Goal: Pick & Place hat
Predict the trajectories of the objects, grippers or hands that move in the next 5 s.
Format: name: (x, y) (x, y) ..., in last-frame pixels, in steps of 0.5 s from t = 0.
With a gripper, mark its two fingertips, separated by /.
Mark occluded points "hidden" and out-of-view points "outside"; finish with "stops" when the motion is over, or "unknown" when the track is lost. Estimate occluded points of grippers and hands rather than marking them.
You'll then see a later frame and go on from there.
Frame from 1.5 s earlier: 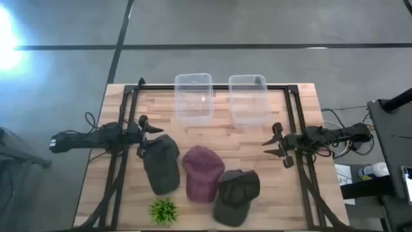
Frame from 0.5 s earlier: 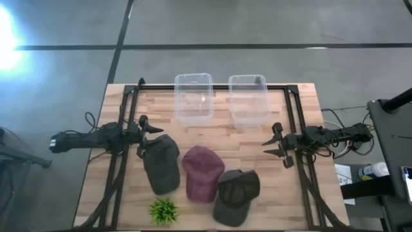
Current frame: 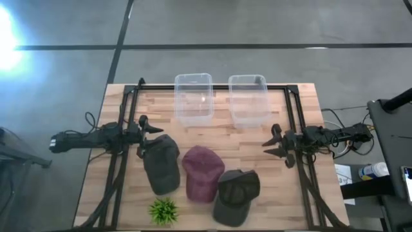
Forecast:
black cap: (236, 197) (236, 197) (236, 197) (236, 197) (235, 196) (234, 195) (232, 177) (248, 101) (253, 88) (250, 98) (249, 101)
robot's right gripper: (264, 151)/(262, 147) (264, 149)/(262, 149) (264, 166)/(265, 168) (250, 201)/(260, 201) (237, 205)/(247, 204) (243, 205)/(245, 205) (243, 185)/(243, 184) (253, 107)/(253, 107) (263, 94)/(263, 94) (259, 113)/(260, 113) (249, 101)/(255, 100)

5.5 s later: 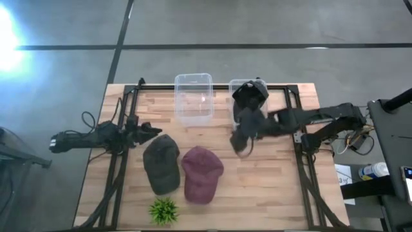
maroon cap: (202, 175) (202, 175) (202, 175) (202, 175) (202, 175) (202, 175) (202, 175) (202, 168) (202, 160) stops
robot's left gripper: (161, 130)/(157, 133) (160, 129)/(156, 131) (162, 138)/(159, 141) (169, 150)/(168, 157) (181, 162)/(181, 169) (187, 167)/(184, 175) (189, 159)/(186, 167) (190, 165)/(187, 173) (195, 175)/(191, 183) (196, 161)/(193, 169) (197, 159)/(194, 166)
robot's right gripper: (231, 131)/(235, 127) (223, 168)/(226, 158) (218, 182)/(220, 171) (219, 196)/(221, 186) (212, 209)/(216, 203) (202, 223)/(209, 221) (191, 211)/(198, 211) (197, 195)/(204, 197) (206, 177)/(214, 179) (206, 195)/(214, 196) (204, 182)/(211, 184)

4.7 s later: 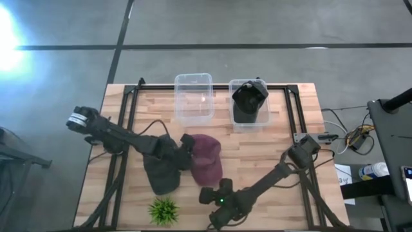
maroon cap: (202, 160) (202, 160) (202, 160) (214, 153) (225, 139) (211, 97) (204, 92) (199, 99) (197, 102) stops
robot's left gripper: (198, 155)/(195, 162) (195, 161)/(192, 168) (198, 167)/(195, 175) (203, 160)/(201, 168) (184, 137)/(182, 147) (162, 122)/(162, 130) (143, 139)/(146, 146) (147, 157)/(149, 163) (173, 154)/(175, 160) (167, 142)/(169, 148) (151, 144)/(155, 148)
robot's right gripper: (204, 190)/(212, 191) (204, 179)/(211, 181) (204, 173)/(210, 174) (209, 171)/(209, 171) (223, 164)/(223, 163) (213, 114)/(214, 114) (201, 105)/(202, 105) (194, 106)/(200, 103) (198, 142)/(204, 134) (206, 149)/(213, 142) (207, 149)/(214, 141)

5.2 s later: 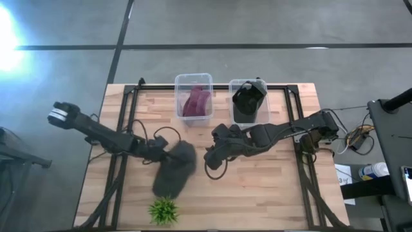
dark gray cap: (174, 169) (183, 173) (186, 175) (187, 175) (187, 175) (191, 174) (208, 139) (231, 111) (241, 102) (244, 104) (247, 108)
robot's left gripper: (170, 155)/(174, 158) (191, 158)/(192, 162) (167, 160)/(168, 166) (163, 164)/(165, 170) stops
robot's right gripper: (207, 149)/(214, 142) (212, 166)/(216, 156) (210, 186)/(207, 176) (200, 182)/(196, 172) (198, 182)/(195, 171) (201, 178)/(201, 177) (211, 162)/(211, 162) (253, 91)/(253, 91) (236, 93)/(236, 93) (247, 99)/(247, 99) (256, 109)/(257, 109)

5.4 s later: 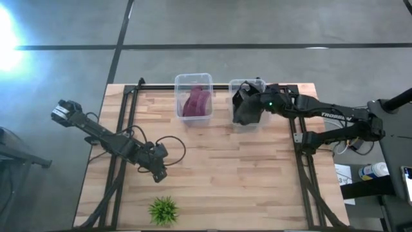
robot's left gripper: (165, 164)/(168, 169) (173, 166)/(174, 172) (173, 144)/(172, 151) (159, 132)/(157, 138) (155, 131)/(154, 138) (160, 129)/(160, 135) stops
robot's right gripper: (254, 100)/(260, 99) (250, 93)/(256, 89) (249, 129)/(253, 122) (238, 137)/(240, 130) (237, 133)/(239, 127) (237, 129)/(240, 123) (238, 129)/(242, 123) (238, 130)/(241, 123) (235, 131)/(238, 123) (245, 154)/(242, 142) (265, 137)/(263, 126)

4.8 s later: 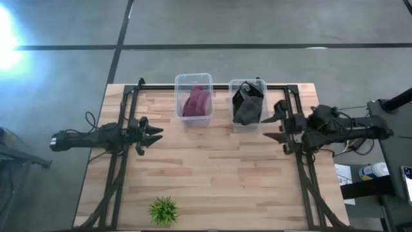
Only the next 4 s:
robot's right gripper: (261, 135)/(259, 124) (266, 140)/(264, 130) (265, 143)/(262, 134) (263, 147)/(260, 138) stops

